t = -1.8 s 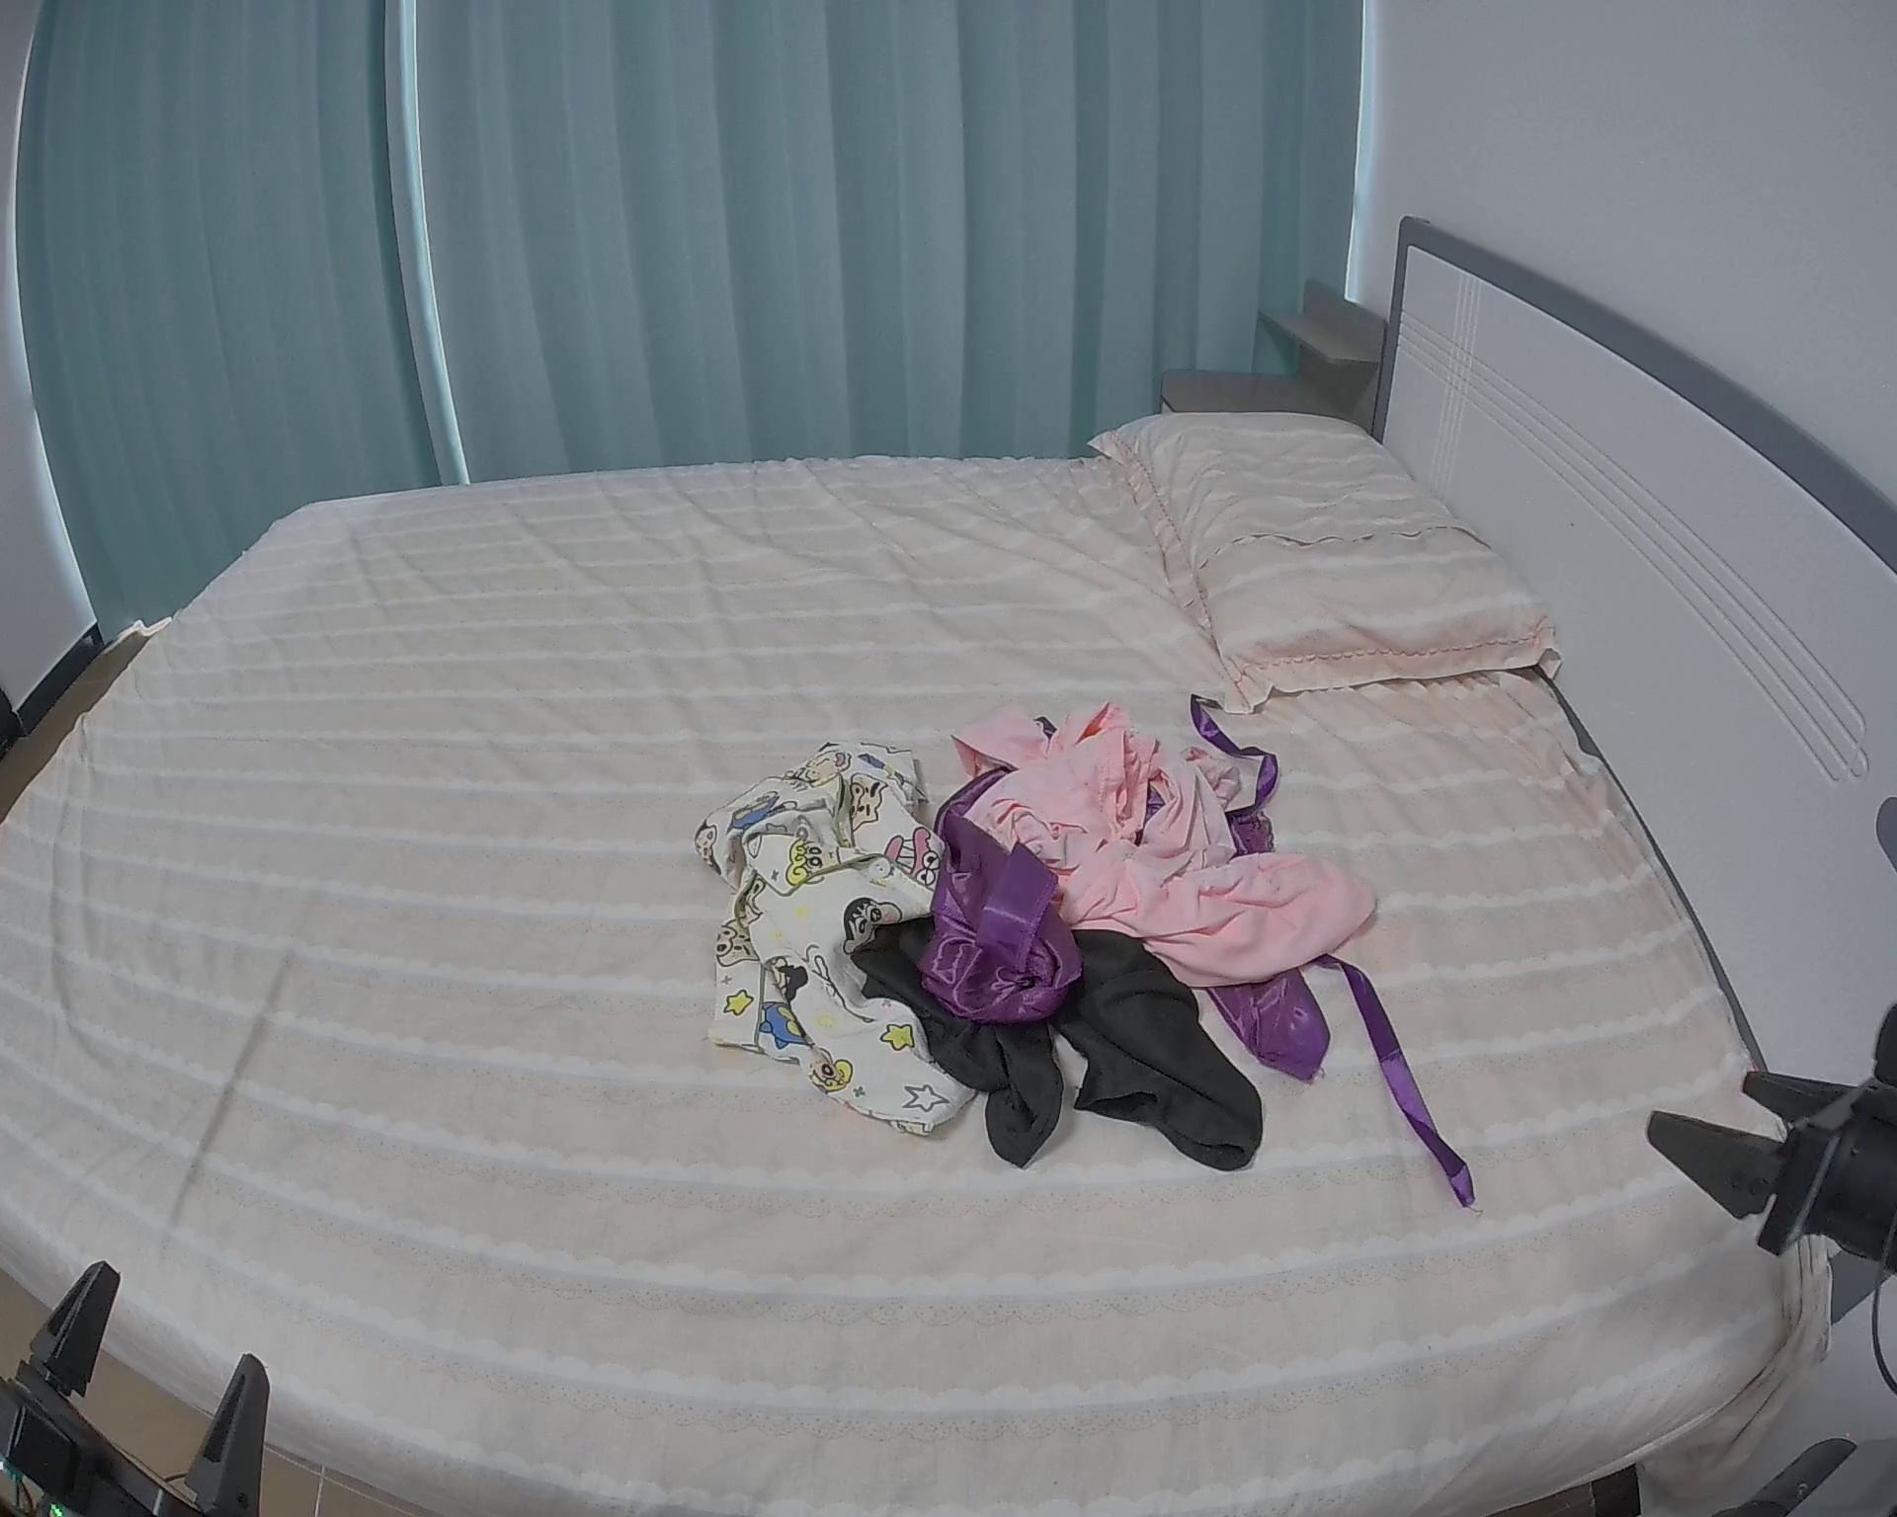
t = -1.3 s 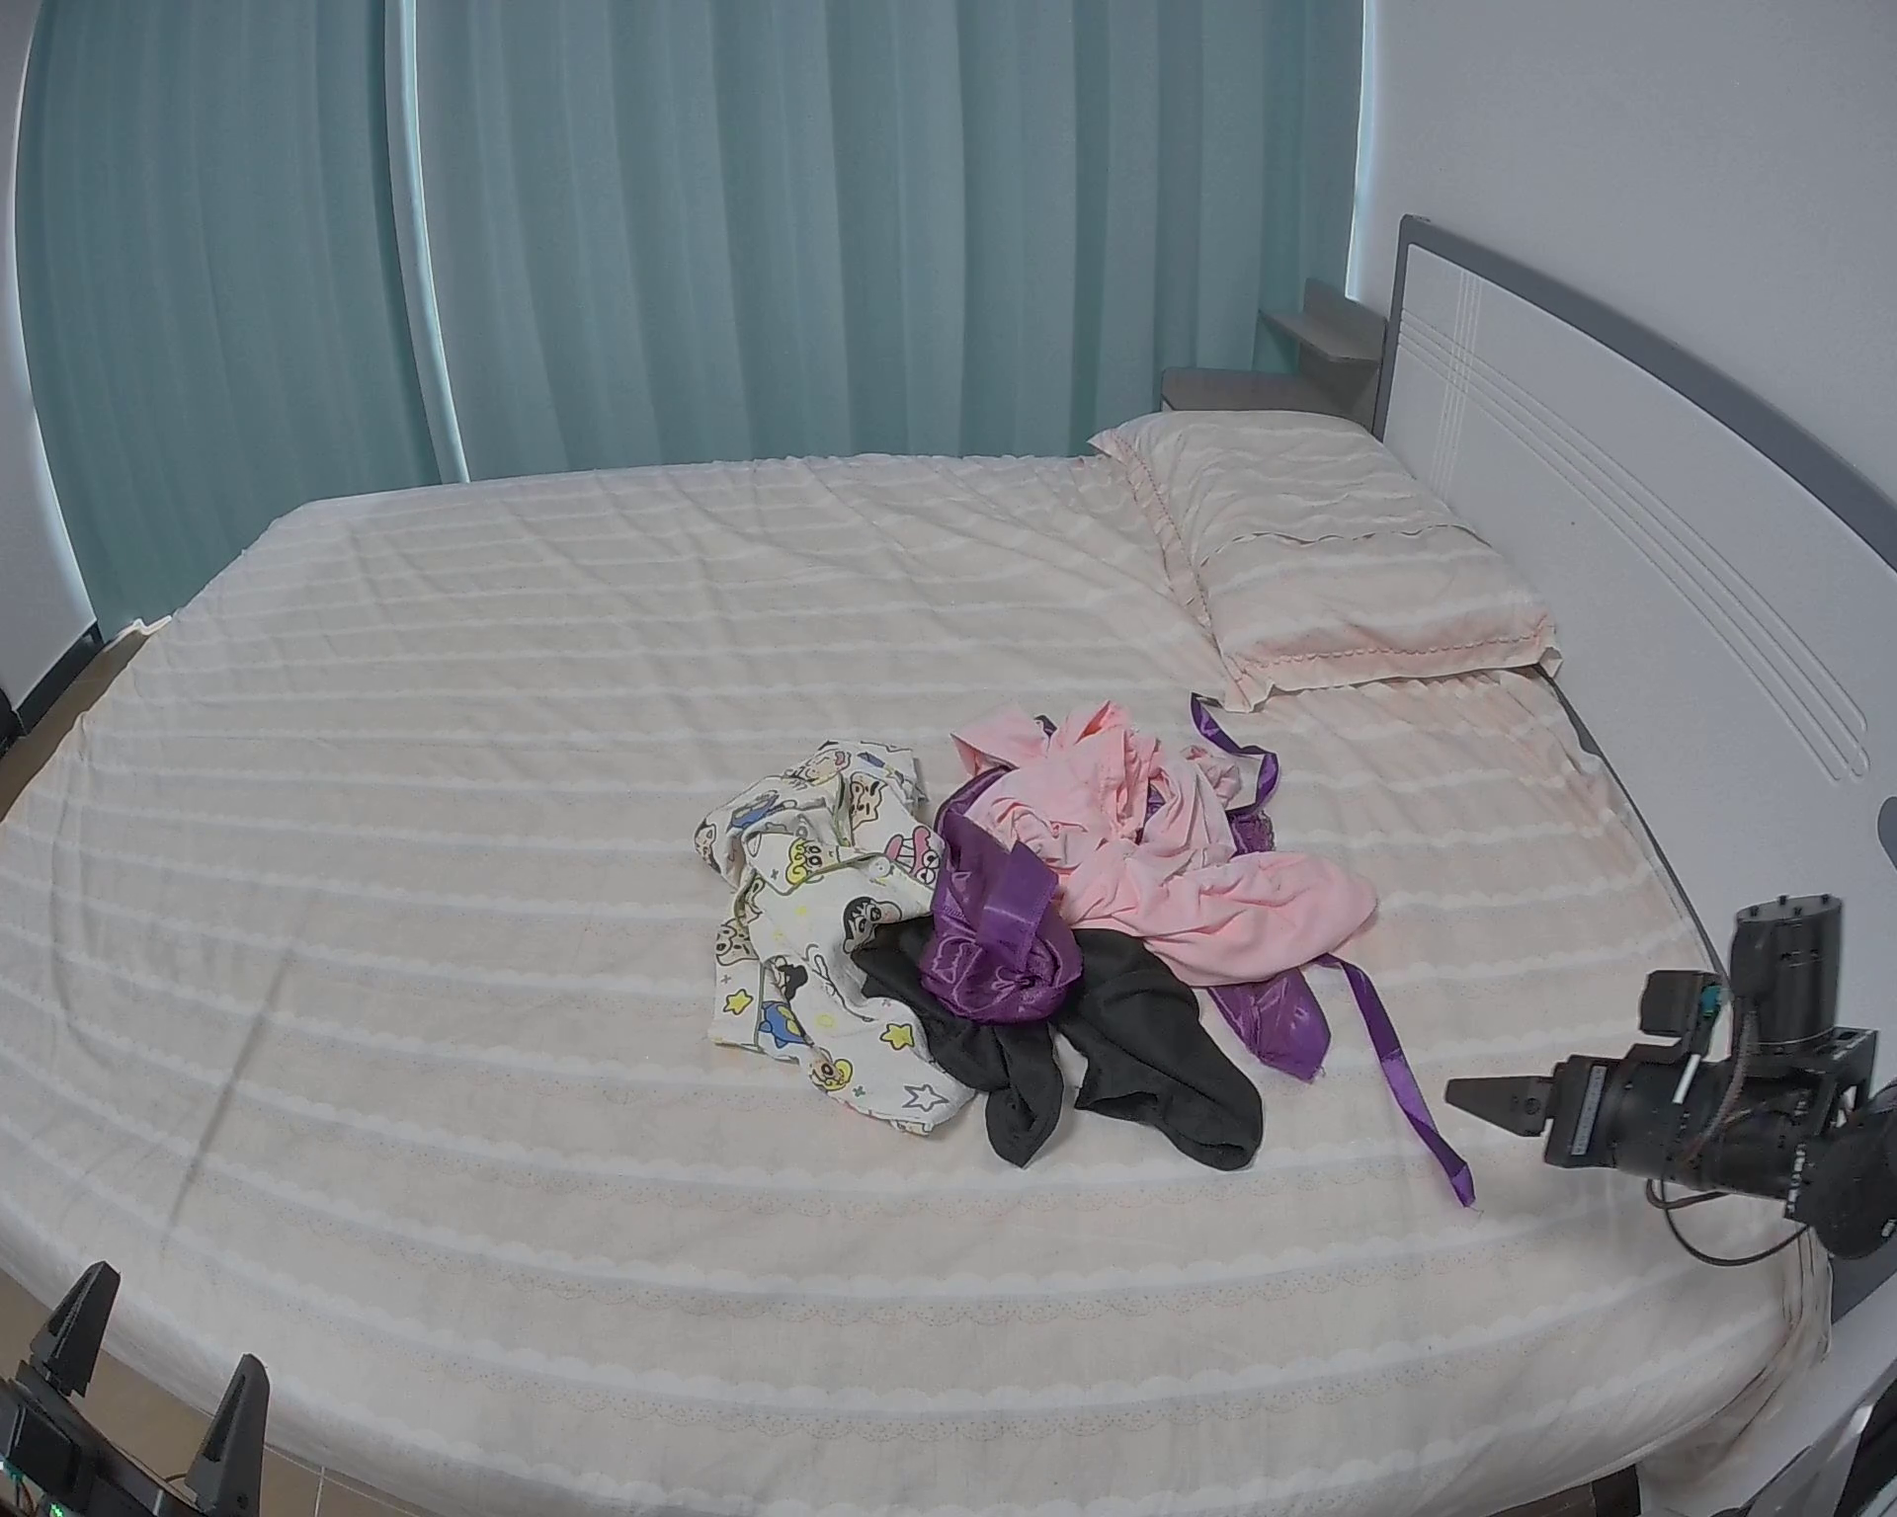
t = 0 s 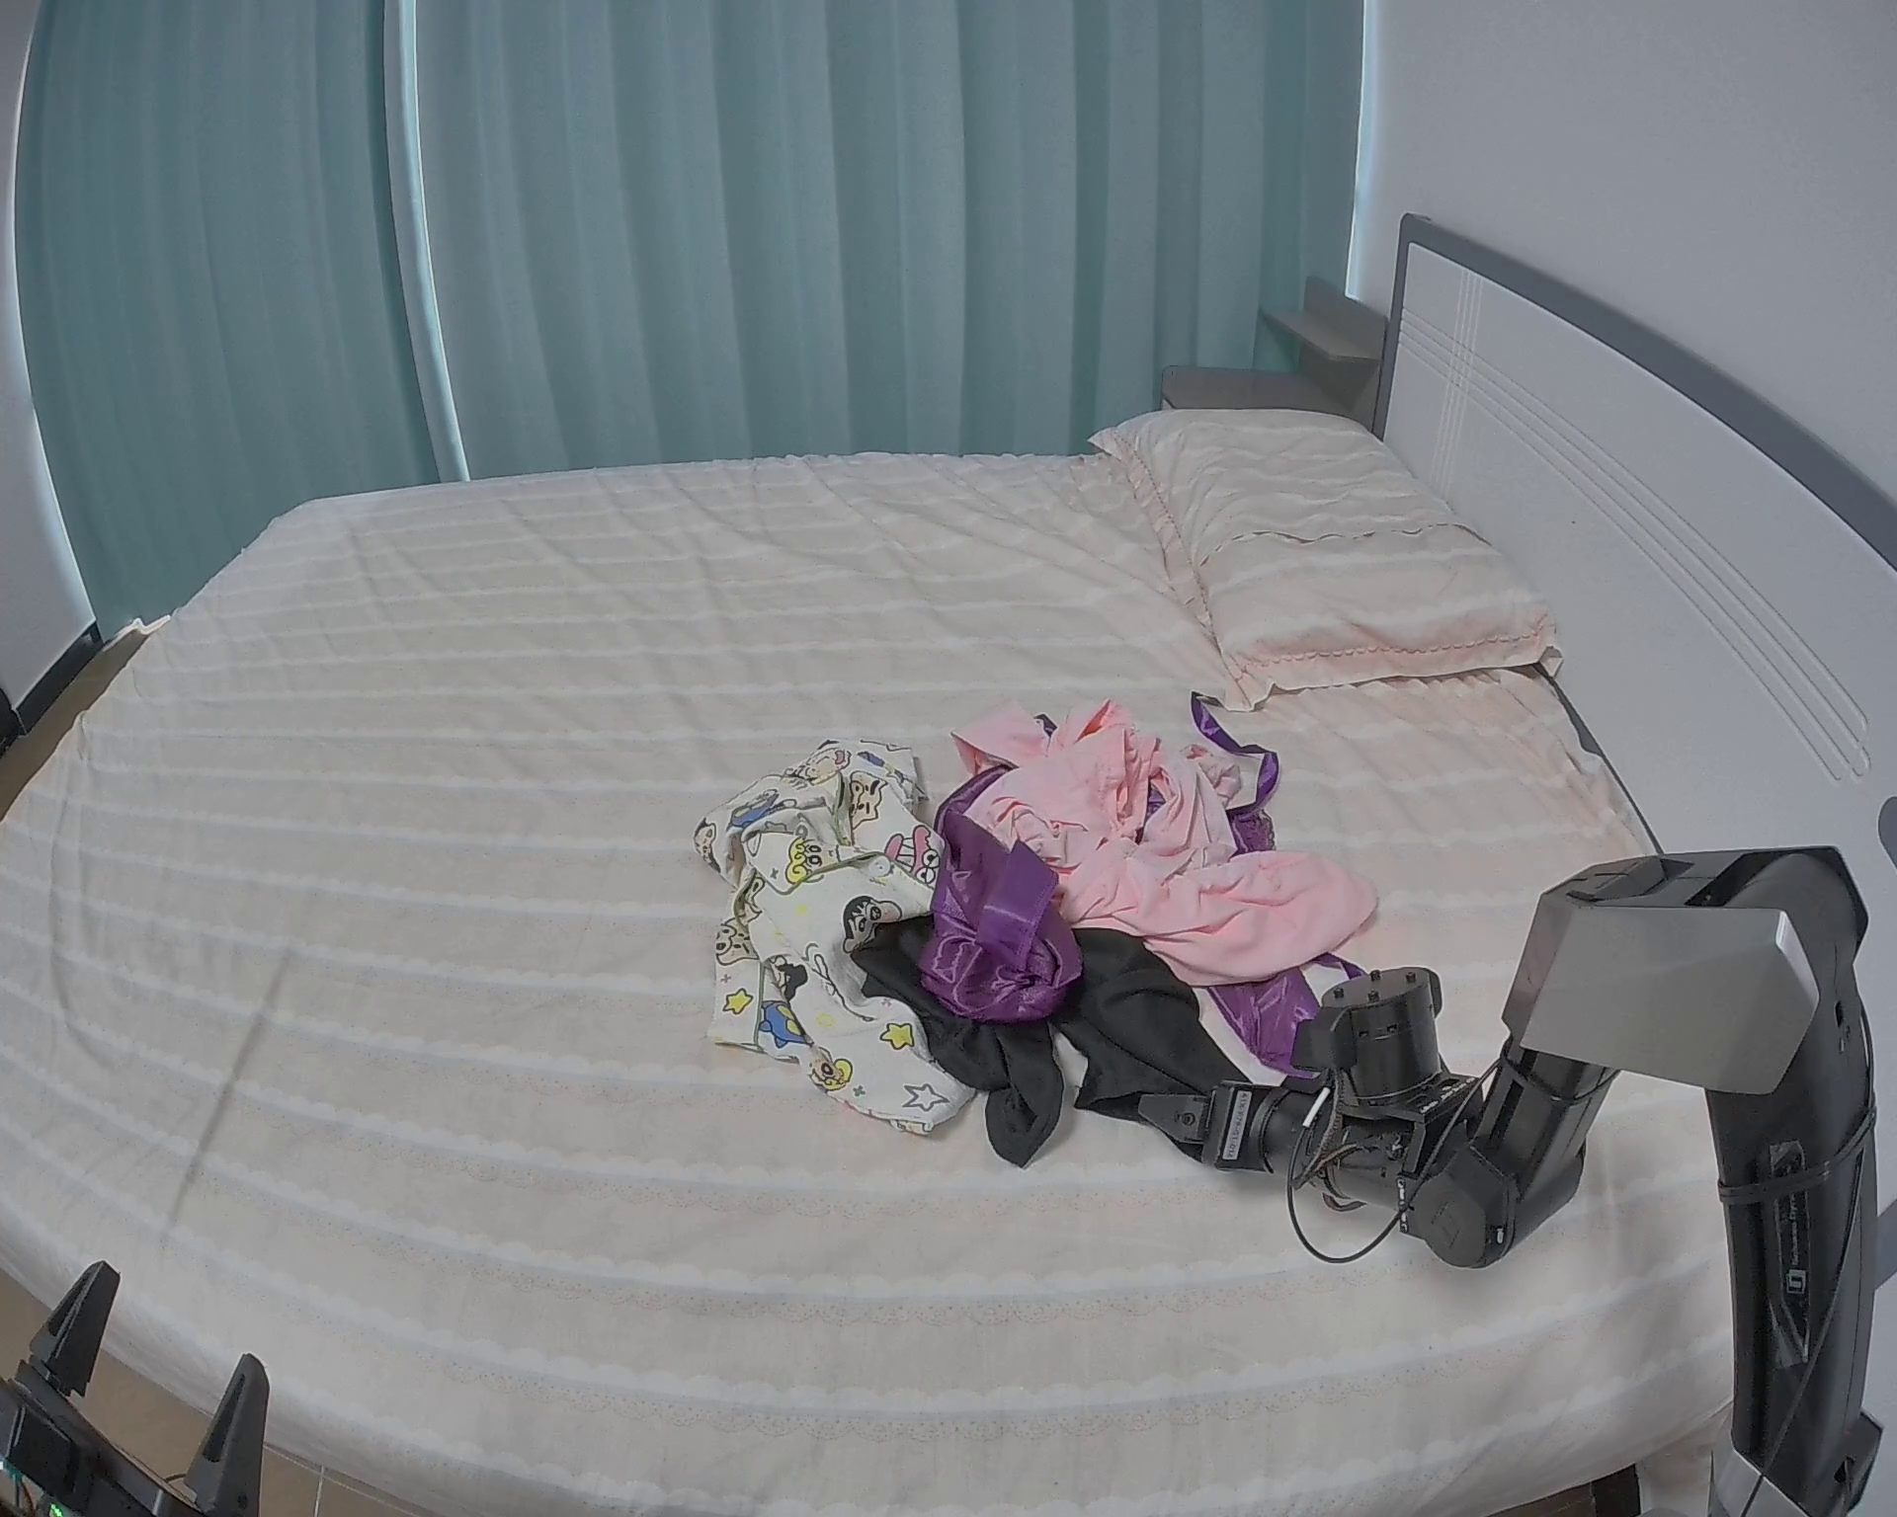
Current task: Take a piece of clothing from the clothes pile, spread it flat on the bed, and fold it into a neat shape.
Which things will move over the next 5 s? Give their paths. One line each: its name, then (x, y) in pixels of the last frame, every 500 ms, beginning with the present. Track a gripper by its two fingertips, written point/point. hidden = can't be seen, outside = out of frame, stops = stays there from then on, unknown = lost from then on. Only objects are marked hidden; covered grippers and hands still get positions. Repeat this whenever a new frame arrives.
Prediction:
robot's left gripper: (110, 1269)/(249, 1357) (105, 1263)/(248, 1355) (51, 1150)/(168, 1279) (297, 1184)/(423, 1308) (555, 1184)/(696, 1226) (800, 1146)/(963, 1135) (925, 1145)/(1072, 1112) (931, 1147)/(1059, 1099) (957, 1121)/(1082, 1073) (1007, 1114)/(1016, 1111) (975, 1117)/(984, 1112)
robot's right gripper: (1149, 1098)/(1259, 1110) (1190, 1100)/(1196, 1101) (1198, 1078)/(1204, 1079) (1212, 1067)/(1217, 1070) (1216, 1076)/(1221, 1078) (1216, 1088)/(1221, 1090) (1209, 1093)/(1214, 1095) (1195, 1104)/(1200, 1106) (1175, 1114)/(1181, 1115) stops

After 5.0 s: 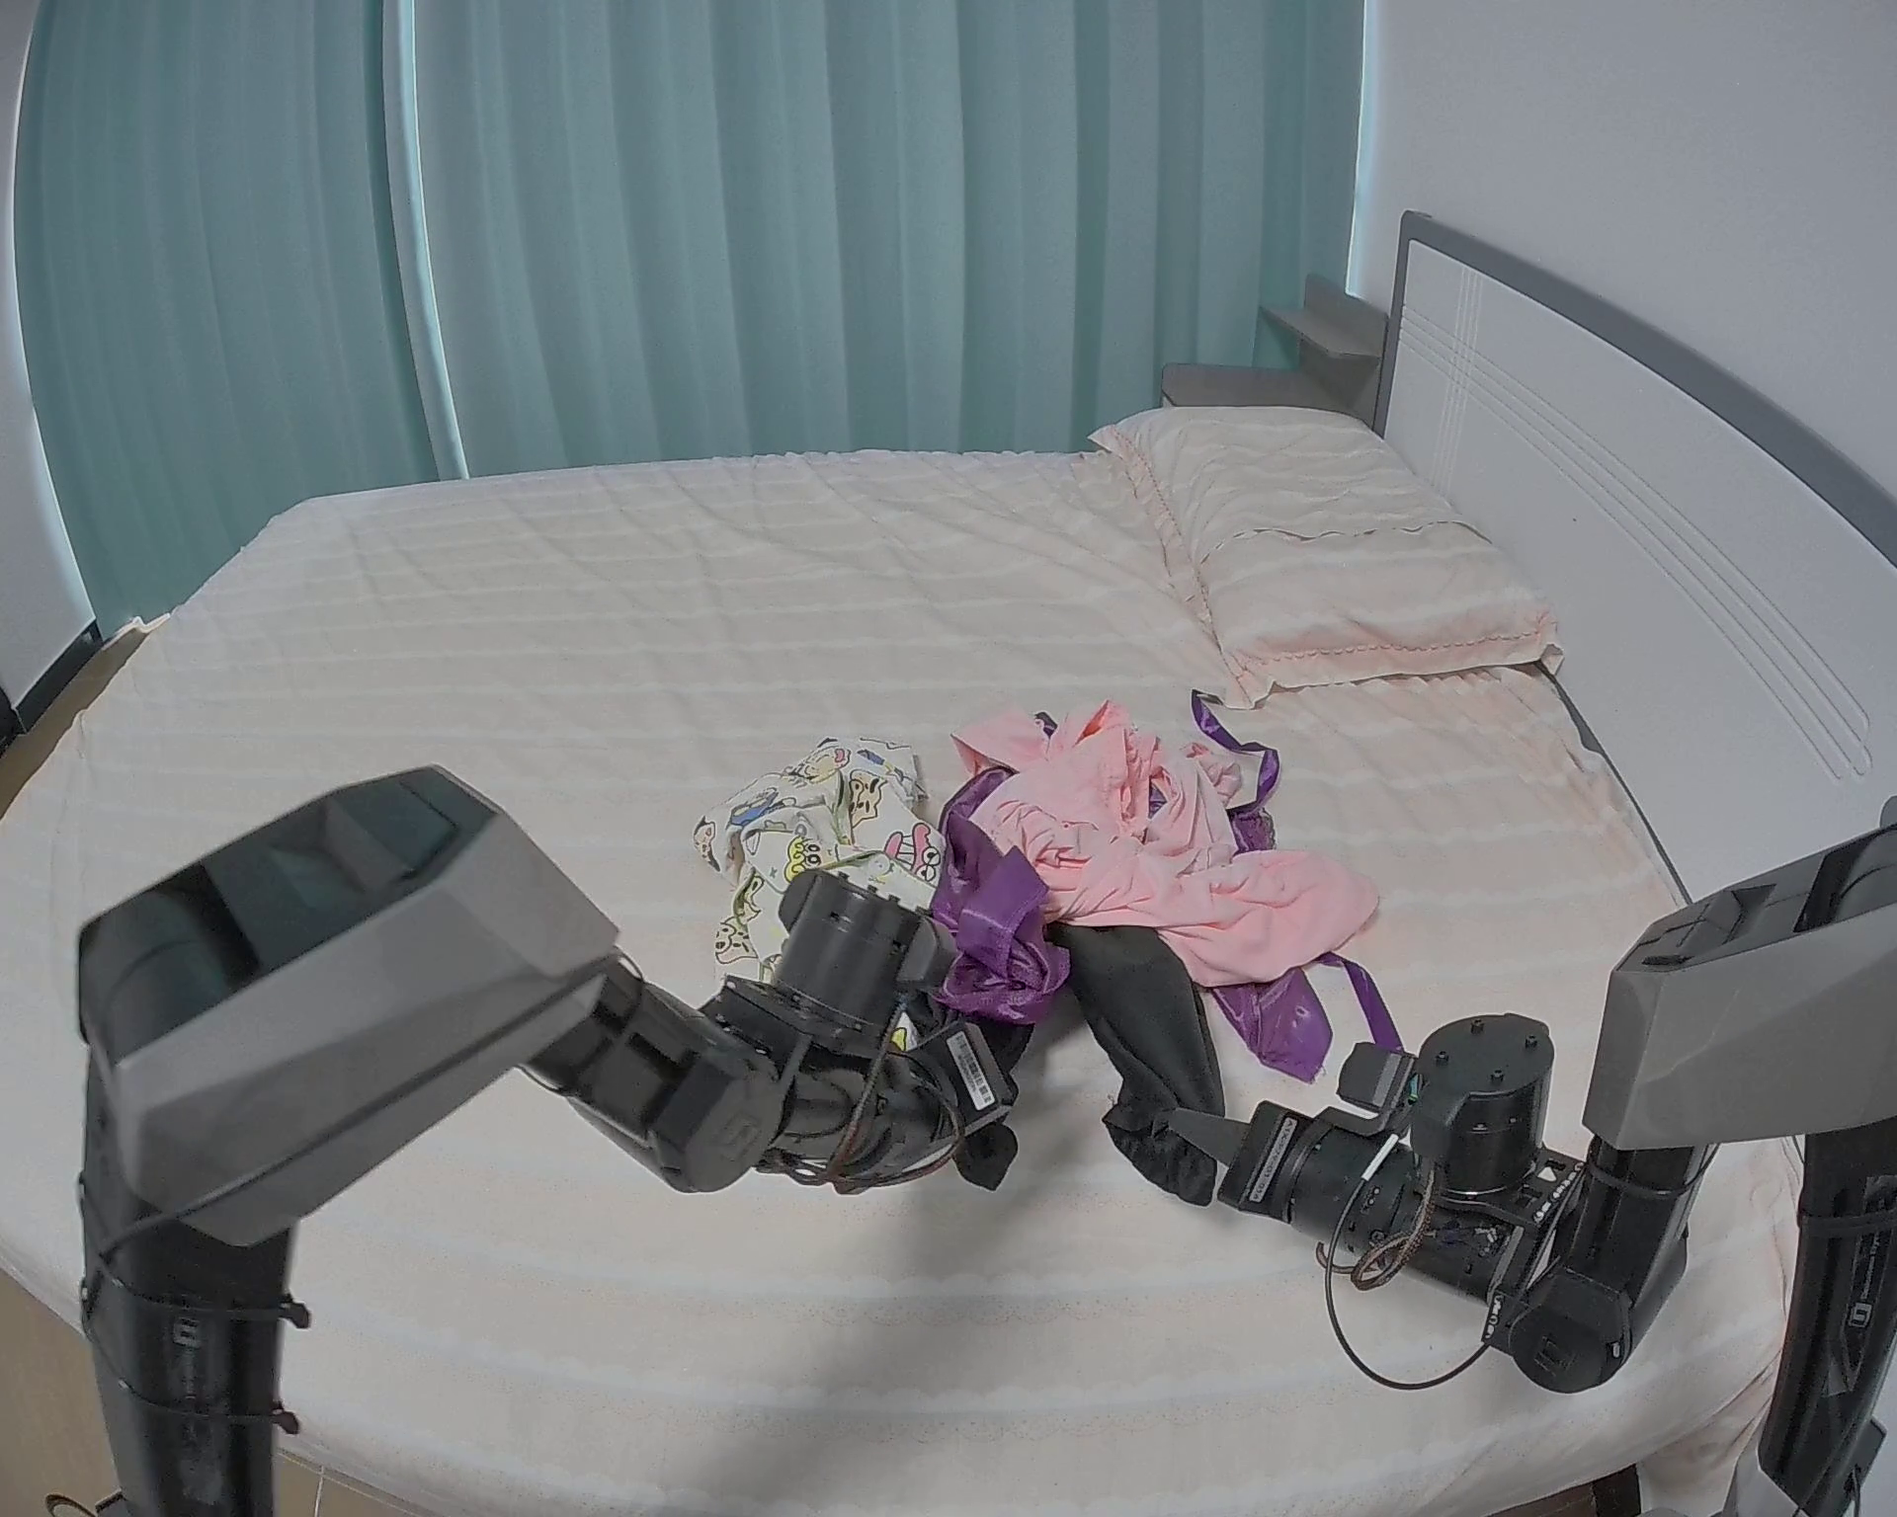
black T-shirt: (1061, 1037) (1094, 996) (1126, 954) (1066, 1053) (1030, 1102) (1014, 1080) (1008, 1063) (1018, 1072) (1035, 1090) (1052, 1108) (1053, 1121)
robot's left gripper: (975, 1117)/(984, 1112) (921, 902)/(930, 894) (745, 739)/(753, 728) (716, 925)/(723, 916) (724, 1043)/(731, 1035) (722, 1052)/(728, 1044) (715, 1046)/(722, 1038) (698, 1025)/(704, 1017) (685, 1011)/(691, 1003) stops
robot's right gripper: (1180, 1114)/(1185, 1115) (1196, 887)/(1200, 890) (1377, 627)/(1378, 632) (1274, 849)/(1277, 853) (1258, 936)/(1261, 940) (1268, 936)/(1271, 940) (1264, 937)/(1267, 940) (1267, 919)/(1270, 922) stops

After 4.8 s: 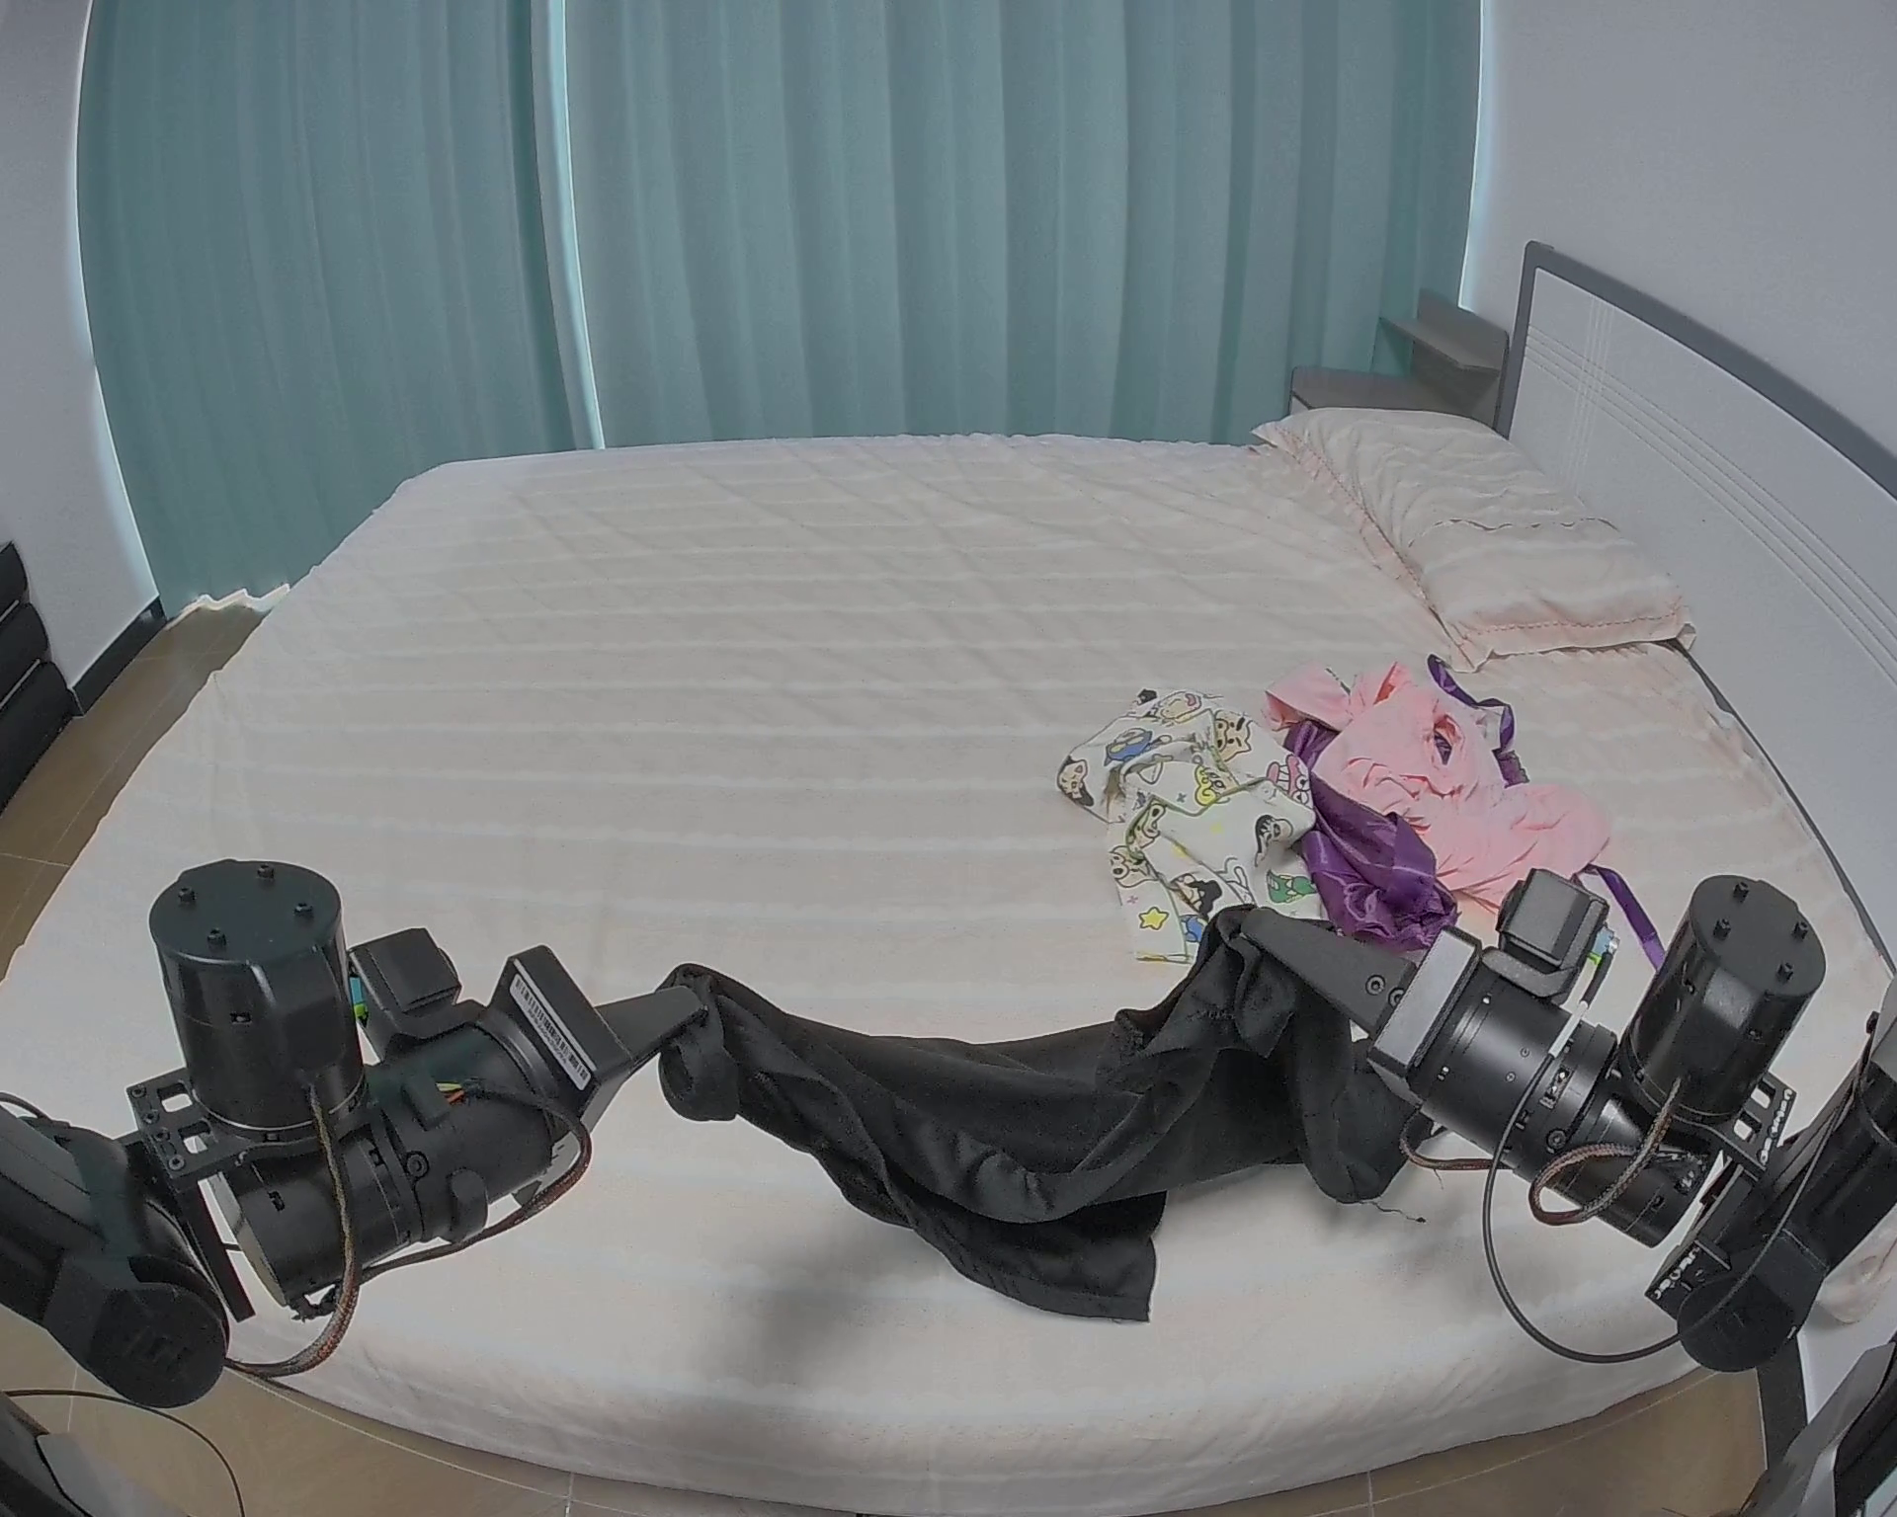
black T-shirt: (1055, 1117) (1049, 1126) (1043, 1138) (1033, 1143) (1046, 1138) (1043, 1117) (1073, 1067) (1114, 871) (1091, 901) (1097, 948) (1102, 1022)
robot's left gripper: (684, 1012)/(690, 1003) (677, 1002)/(683, 994) (670, 994)/(675, 986) (647, 973)/(653, 964) (652, 976)/(657, 967) (678, 998)/(685, 989) (578, 960)/(583, 950) (429, 752)/(431, 737) (596, 695)/(601, 682) (685, 678)/(690, 666) (723, 706)/(728, 696)
robot's right gripper: (1257, 919)/(1260, 923) (1255, 919)/(1258, 923) (1255, 918)/(1258, 921) (1256, 916)/(1259, 919) (1305, 875)/(1308, 879) (1394, 929)/(1396, 932) (1644, 816)/(1641, 819) (1823, 280)/(1819, 290) (1517, 422)/(1519, 429) (1442, 516)/(1444, 522) (1411, 557)/(1413, 563)

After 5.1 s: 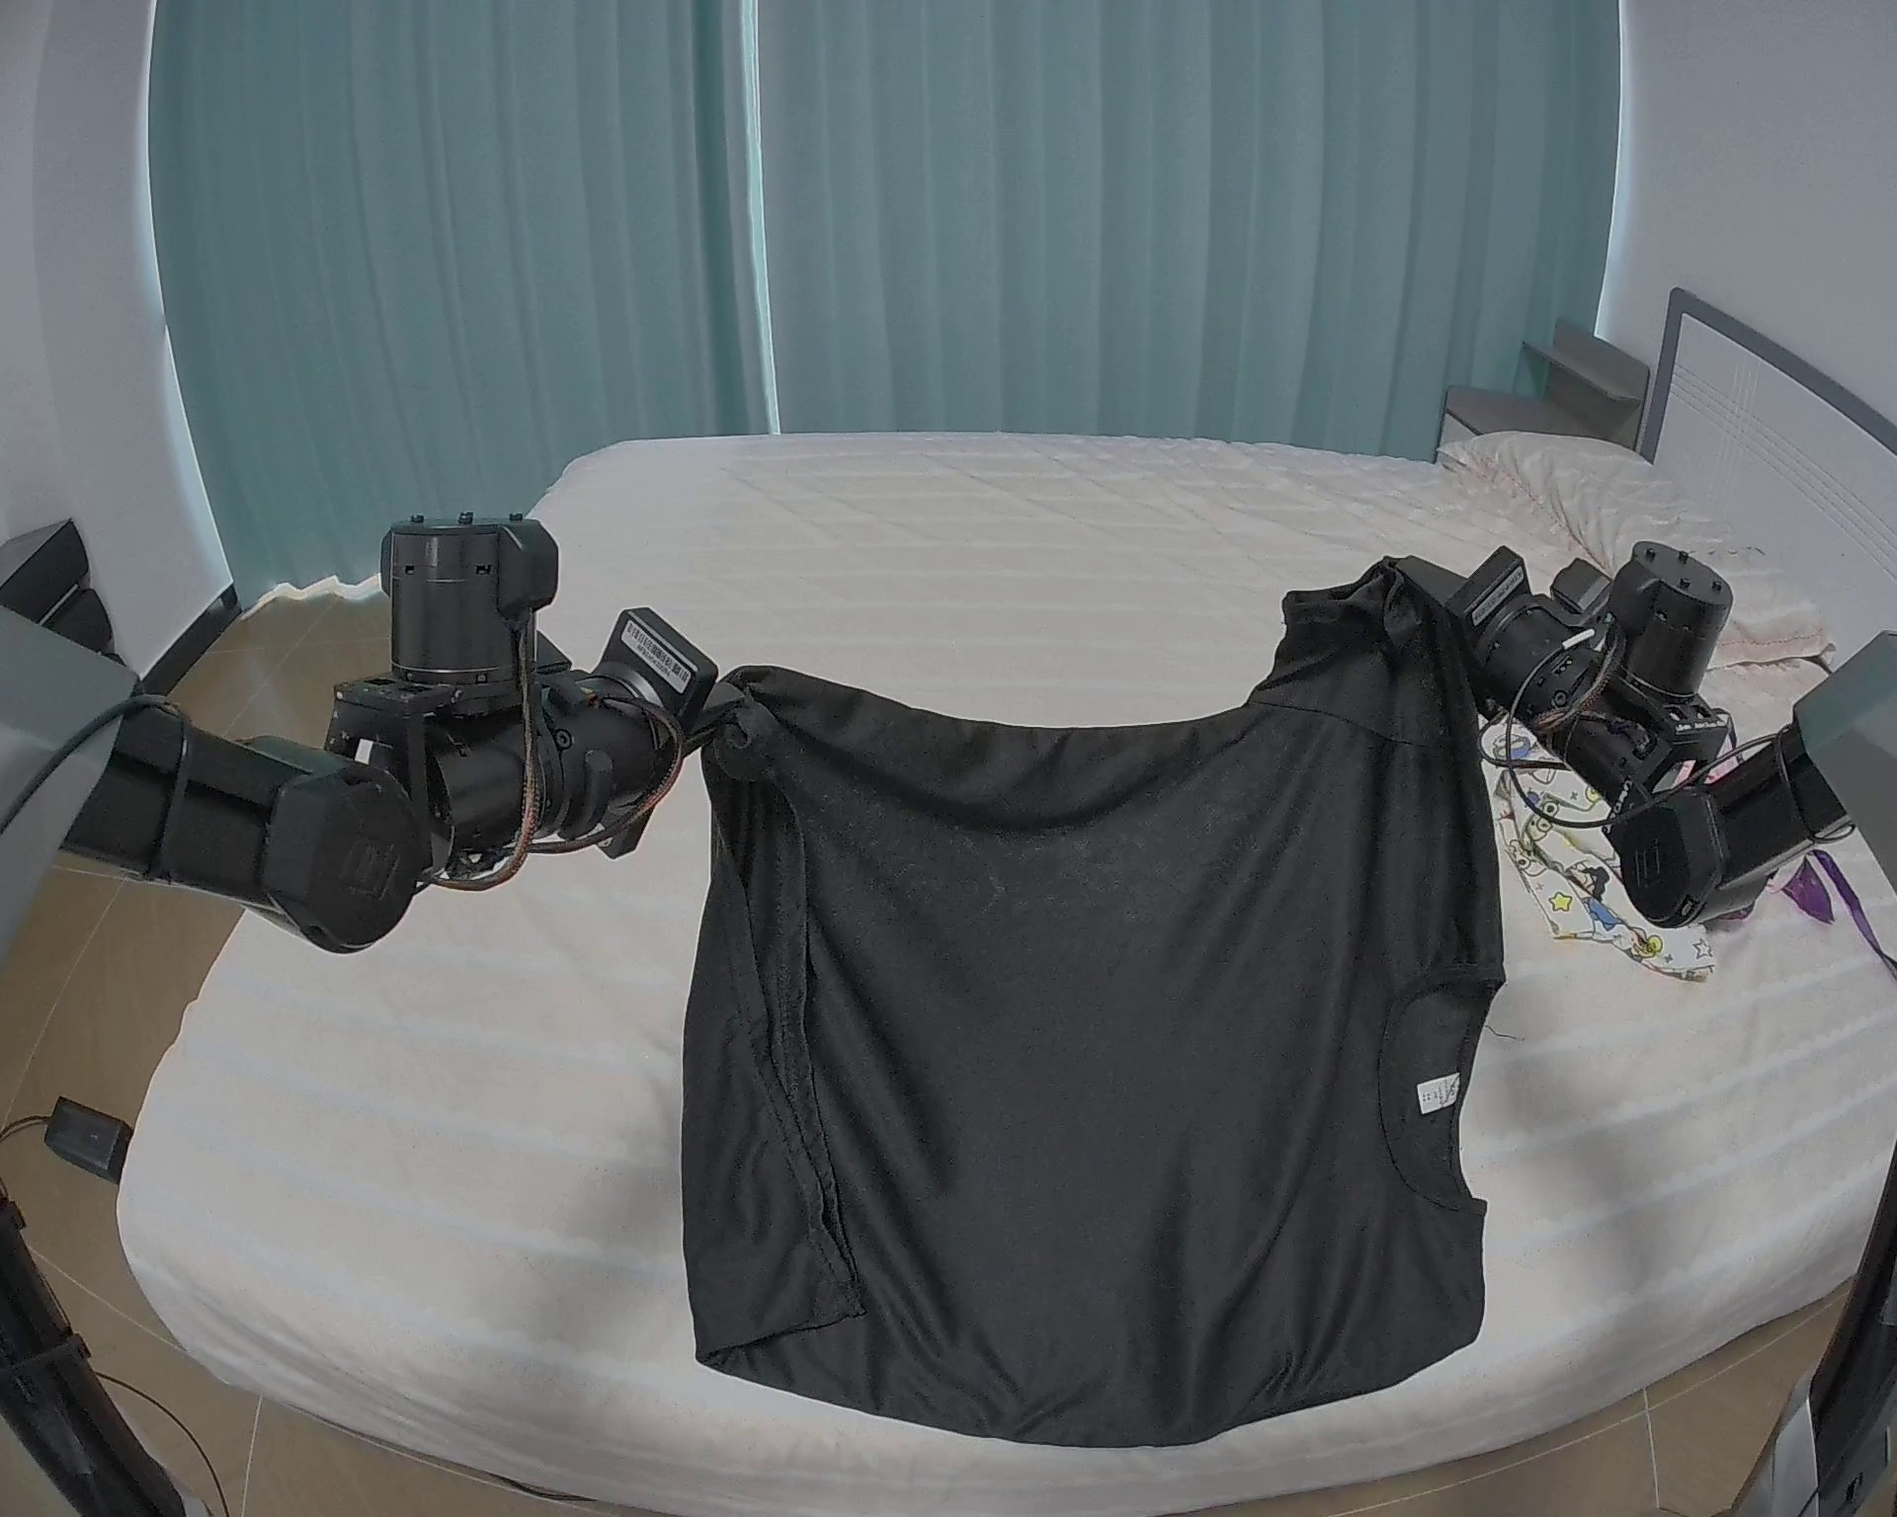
black T-shirt: (1103, 1037) (1103, 1087) (1102, 1129) (1100, 1153) (1100, 1153) (1098, 1129) (1096, 1074) (1094, 1046) stops
robot's left gripper: (728, 713)/(733, 703) (739, 774)/(743, 766) (698, 844)/(763, 733) (656, 902)/(726, 799) (610, 1042)/(691, 938) (630, 1155)/(716, 1049) (641, 1174)/(735, 1074) (704, 1159)/(836, 1100) (749, 1153)/(888, 1118) (772, 1153)/(780, 1152) (658, 1134)/(666, 1132)
robot's right gripper: (1405, 570)/(1407, 576) (1373, 663)/(1376, 668) (1342, 666)/(1387, 750) (1356, 797)/(1412, 878) (1399, 915)/(1458, 989) (1429, 1007)/(1490, 1074) (1417, 1028)/(1477, 1095) stops

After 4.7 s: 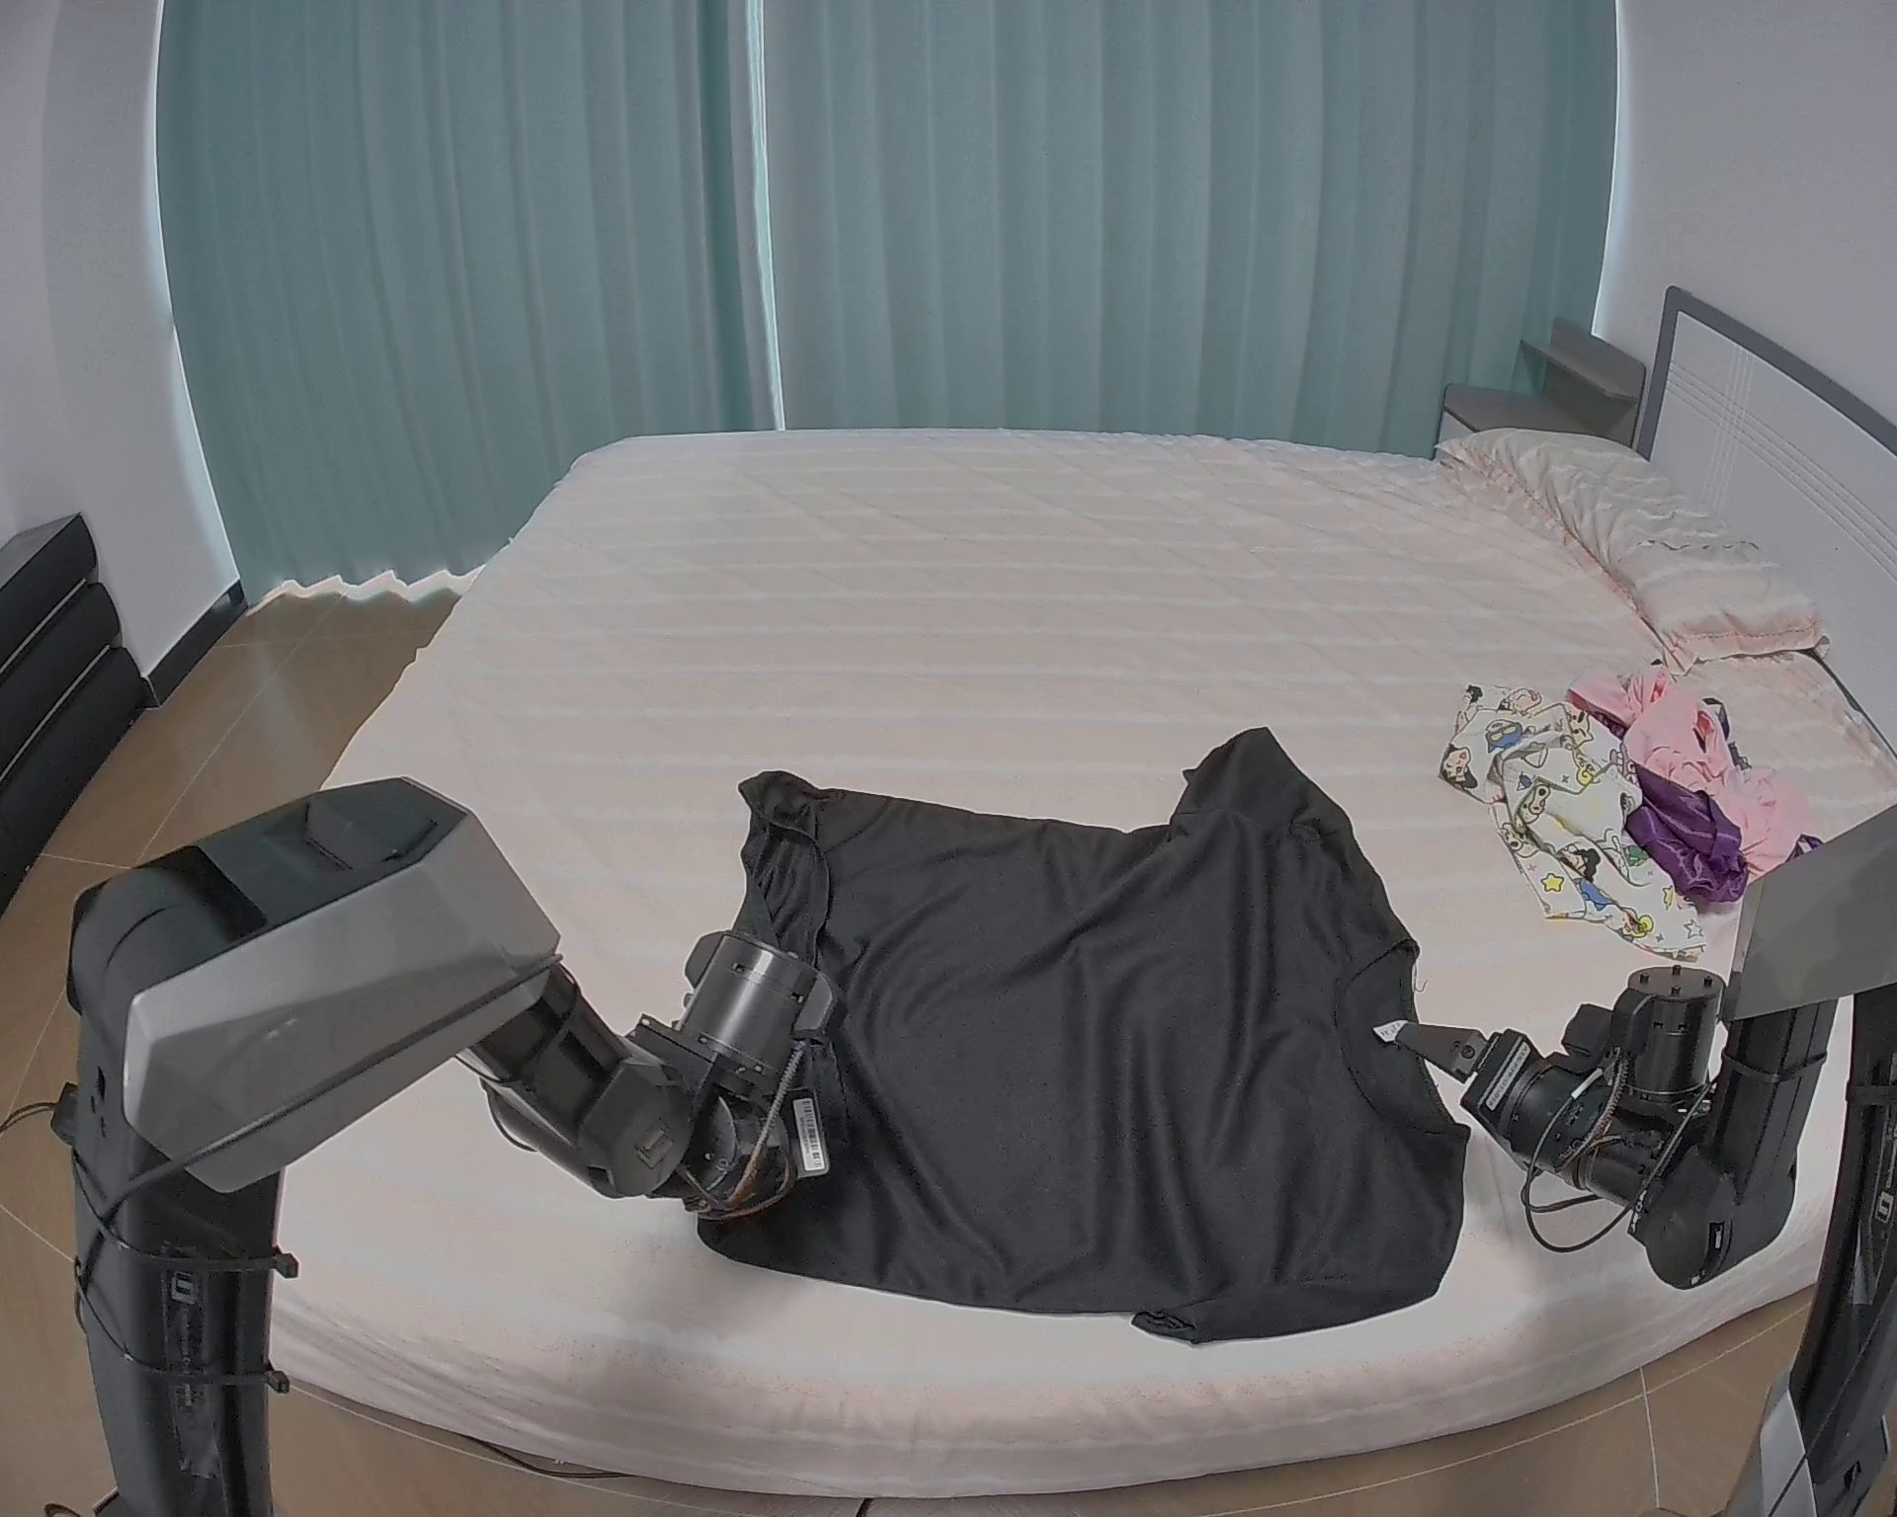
black T-shirt: (1091, 1046) (1073, 1046) (1066, 1048) (1062, 1049) (1061, 1049) (1061, 1049) (1049, 1054) (1044, 1057) (1041, 1087) (1038, 1124) (1035, 1150)
robot's left gripper: (750, 1146)/(757, 1145) (608, 1159)/(615, 1157) (528, 1217)/(599, 1183) (492, 1209)/(603, 1143) (503, 1188)/(610, 1119) (570, 1169)/(665, 1125) (557, 1201)/(564, 1199) (517, 1225)/(538, 1217) (493, 1223)/(595, 1147) stops

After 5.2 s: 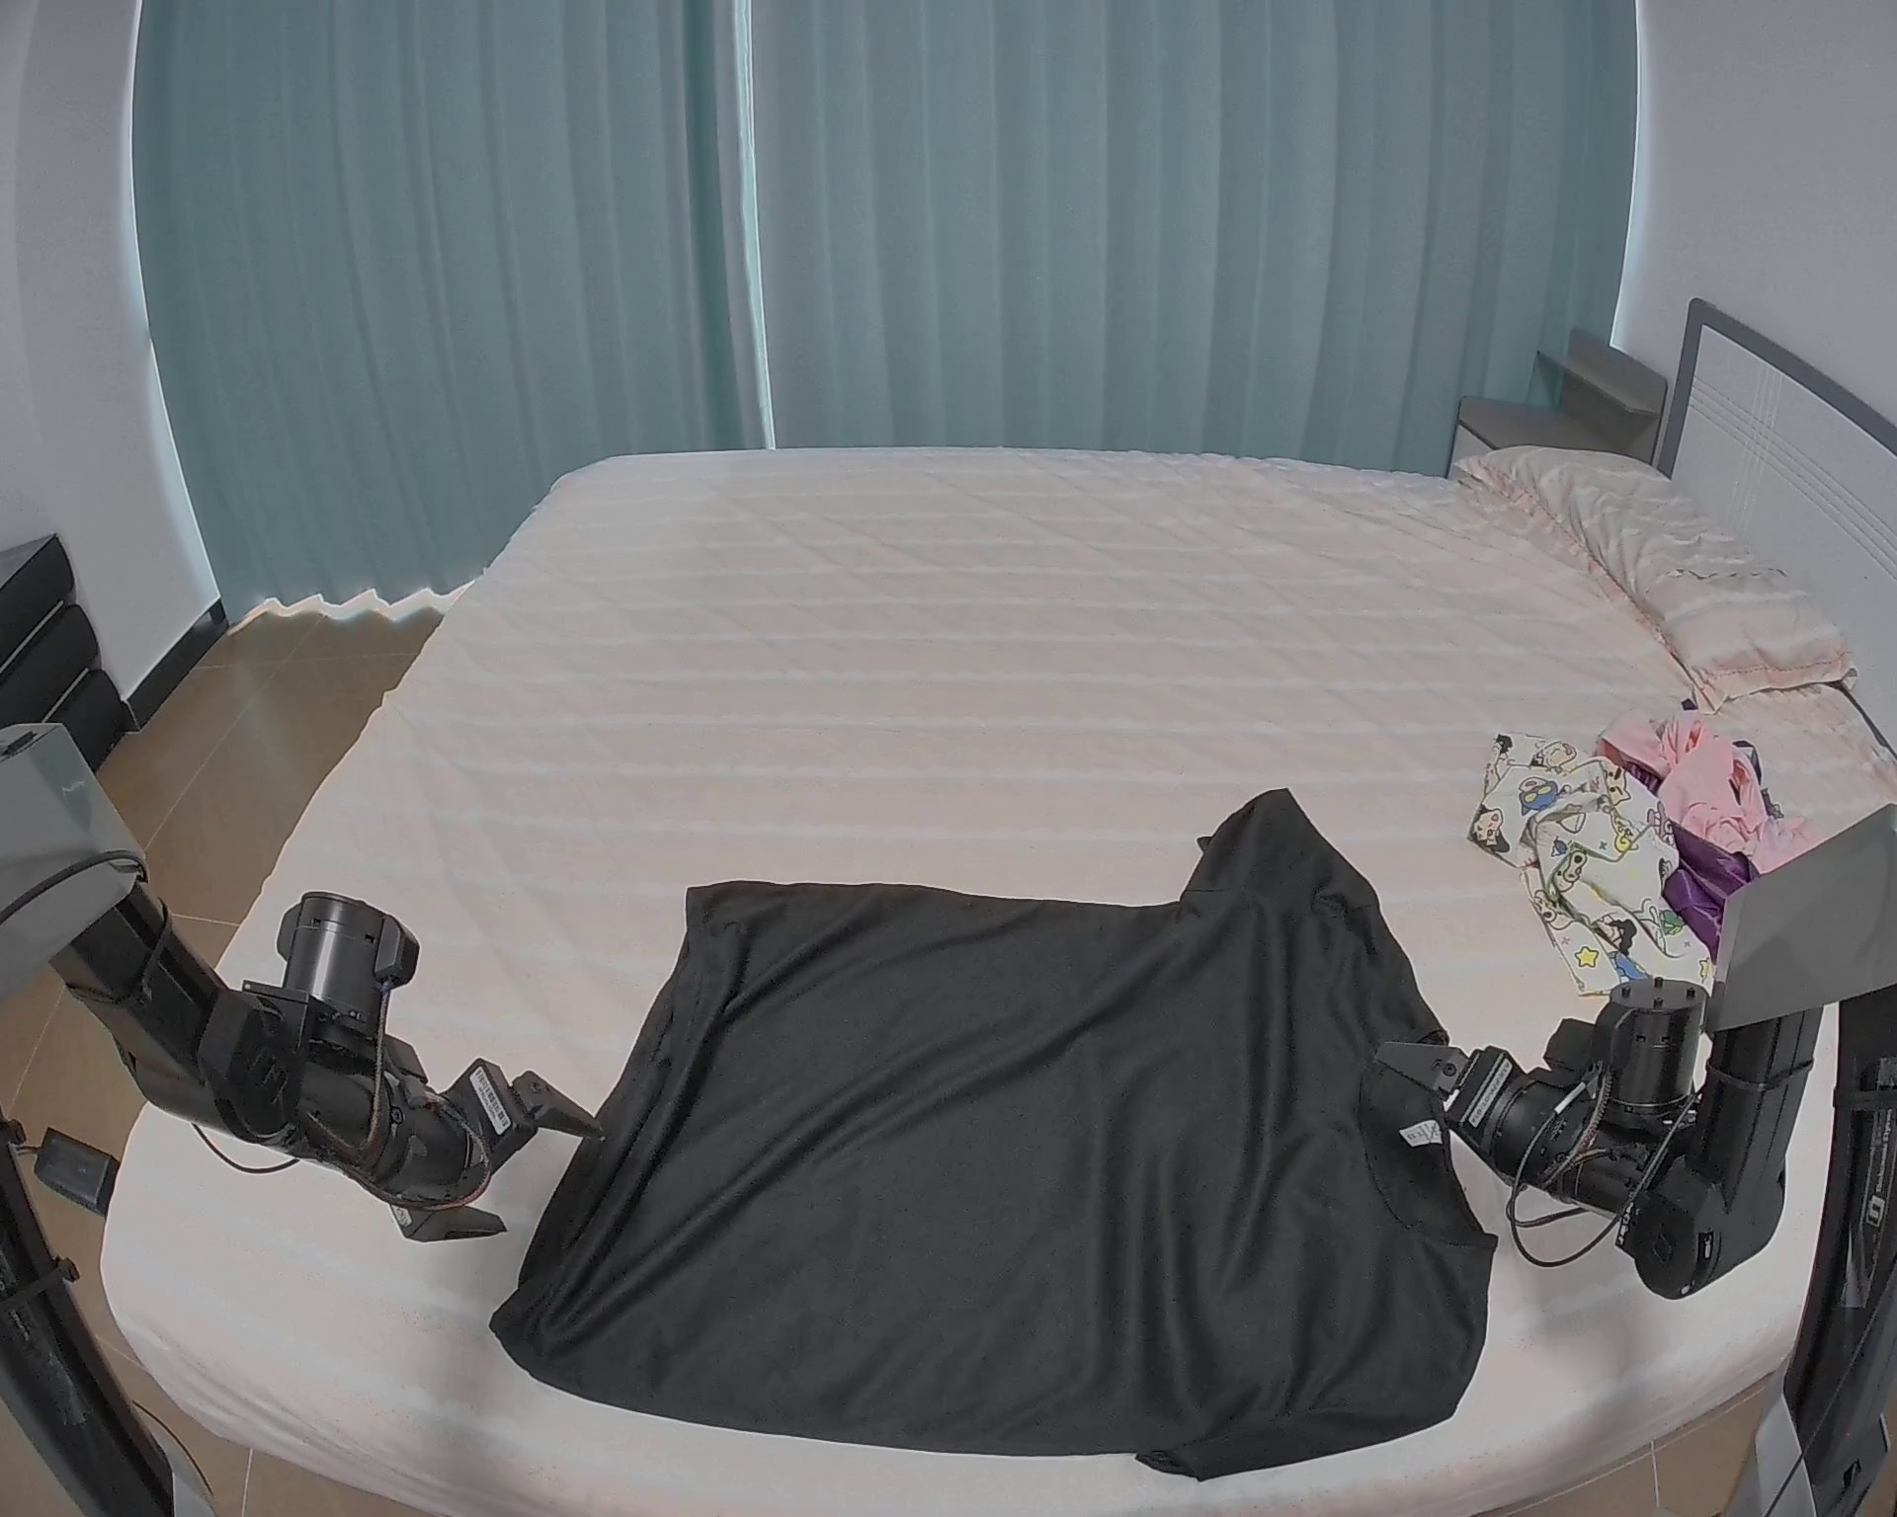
black T-shirt: (1034, 1159) (972, 1167) (972, 1170) (972, 1170) (972, 1170) (972, 1167) (957, 1159) stops
robot's left gripper: (504, 1223)/(597, 1133) (509, 1211)/(600, 1117) (530, 1027)/(612, 926) (580, 918)/(662, 836) (604, 934)/(685, 860) (636, 881)/(641, 876) (591, 836)/(595, 832) (539, 878)/(612, 812) (512, 965)/(587, 886) (455, 1156)/(542, 1086) (418, 1291)/(508, 1237)
robot's right gripper: (1388, 1049)/(1451, 1113) (1387, 1050)/(1450, 1113) (1380, 1061)/(1444, 1123) (1368, 1077)/(1437, 1137) stops

